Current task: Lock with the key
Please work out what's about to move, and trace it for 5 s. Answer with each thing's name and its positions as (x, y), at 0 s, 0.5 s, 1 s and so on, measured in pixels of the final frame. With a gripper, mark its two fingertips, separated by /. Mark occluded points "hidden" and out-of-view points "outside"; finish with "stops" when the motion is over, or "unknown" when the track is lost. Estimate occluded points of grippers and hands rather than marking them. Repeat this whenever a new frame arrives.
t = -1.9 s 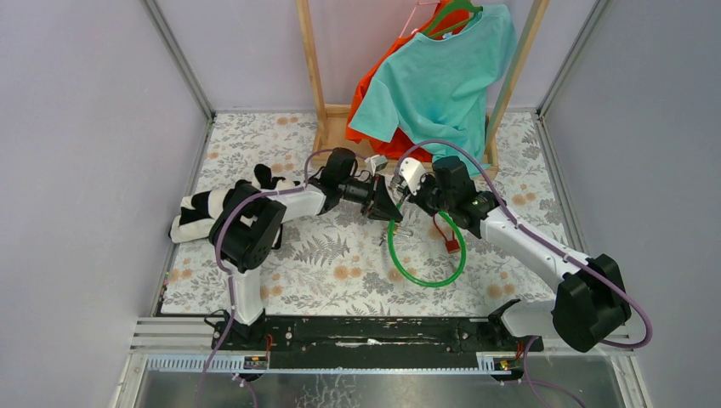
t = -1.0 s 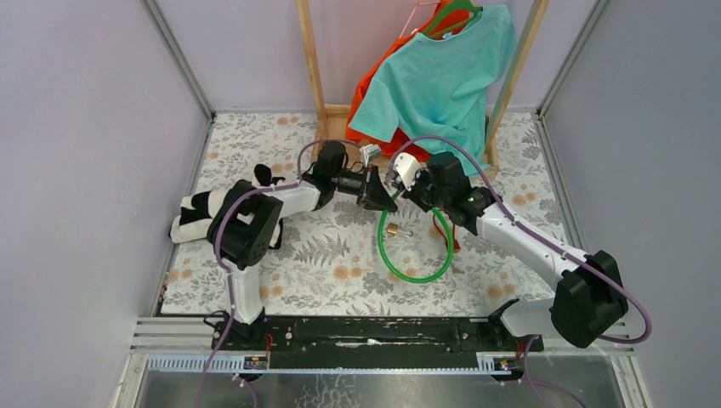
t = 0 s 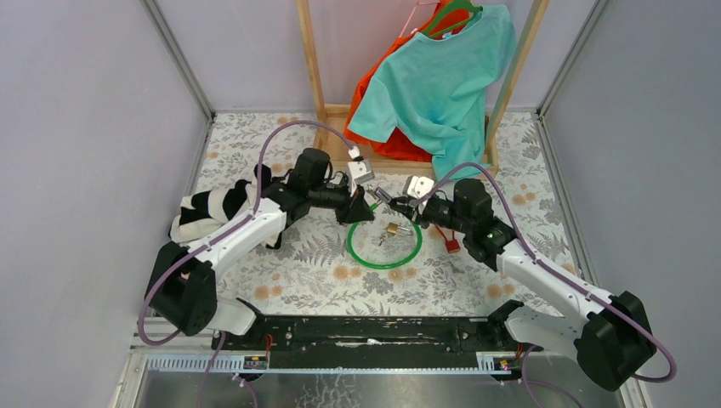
small silver keys: (373, 193) (371, 199) (373, 199) (375, 202) (375, 204) (376, 206) (376, 210) (376, 214) (375, 218) stops
robot's left gripper: (374, 214)/(375, 216) (371, 219)/(372, 222) (374, 220)/(374, 223) (374, 220)/(375, 223) (375, 221)/(375, 224) (376, 222)/(376, 225) (376, 222)/(377, 232) (370, 204)/(369, 230) (374, 197)/(372, 219) (378, 210)/(377, 222) (378, 217)/(378, 220)
robot's right gripper: (392, 205)/(393, 201) (389, 215)/(391, 209) (385, 234)/(387, 223) (385, 227)/(388, 214) (385, 223)/(387, 216) (385, 223)/(386, 217) (385, 226)/(386, 219) stops

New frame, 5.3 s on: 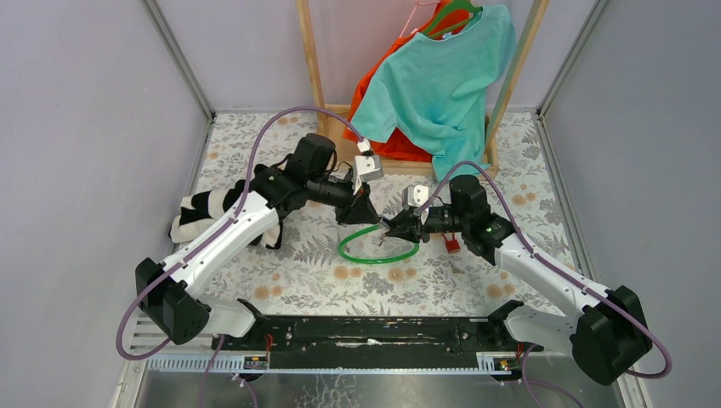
small silver keys: (379, 222) (380, 224) (379, 223) (379, 221) (377, 219) (374, 216) (371, 214) (368, 213) (362, 213) (365, 218) (369, 220)
robot's left gripper: (379, 218)/(380, 221) (379, 217)/(381, 226) (380, 217)/(381, 224) (381, 216)/(381, 217) (377, 212)/(377, 212) (373, 210)/(373, 210) (371, 207)/(371, 208) (371, 207)/(372, 208) (363, 209)/(363, 210) (365, 214)/(366, 214) (372, 216)/(372, 217)

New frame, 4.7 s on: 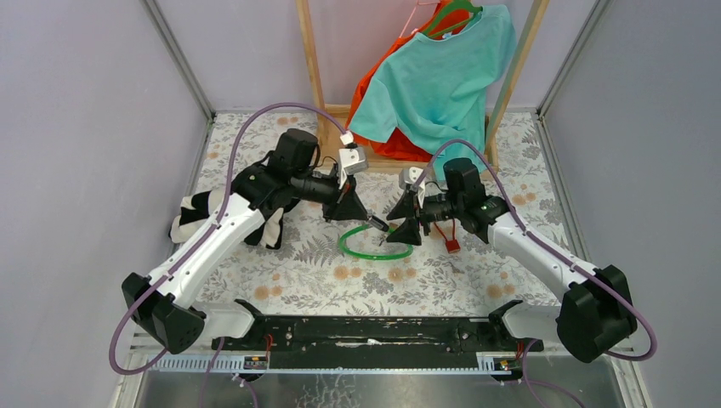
green cable lock: (376, 240) (374, 243) (373, 240) (374, 239) (378, 235) (381, 233) (380, 230) (364, 228) (339, 228) stops
small silver keys: (367, 220) (371, 219) (371, 214) (370, 213) (365, 213) (336, 270) (320, 291) stops
robot's left gripper: (368, 216)/(368, 216) (374, 214)/(374, 214) (373, 207)/(373, 207) (370, 205)/(371, 205) (364, 206)/(364, 206) (360, 202)/(360, 202) (341, 198)/(344, 204) (320, 174)/(335, 197) (315, 170)/(334, 196) stops
robot's right gripper: (386, 239)/(386, 218) (377, 239)/(376, 224) (376, 224)/(377, 218) (377, 221)/(378, 213) (375, 221)/(375, 213) (380, 228)/(380, 221) (379, 216)/(380, 210) (356, 197)/(358, 192) (325, 193)/(328, 191) (334, 193)/(338, 192) (340, 196)/(349, 190)

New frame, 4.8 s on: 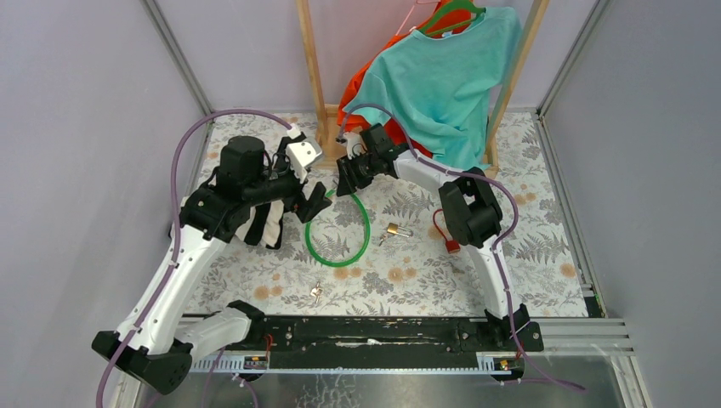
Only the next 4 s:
robot's left gripper: (312, 172)/(332, 201) (302, 165)/(326, 192) (283, 163)/(312, 182) (269, 154)/(301, 164) (271, 159)/(303, 169) (270, 159)/(302, 170) stops
robot's right gripper: (338, 195)/(345, 190) (345, 199)/(359, 187) (382, 214)/(399, 190) (432, 191)/(461, 173) (448, 183)/(481, 168) (456, 180)/(490, 166) (454, 183)/(487, 168) stops

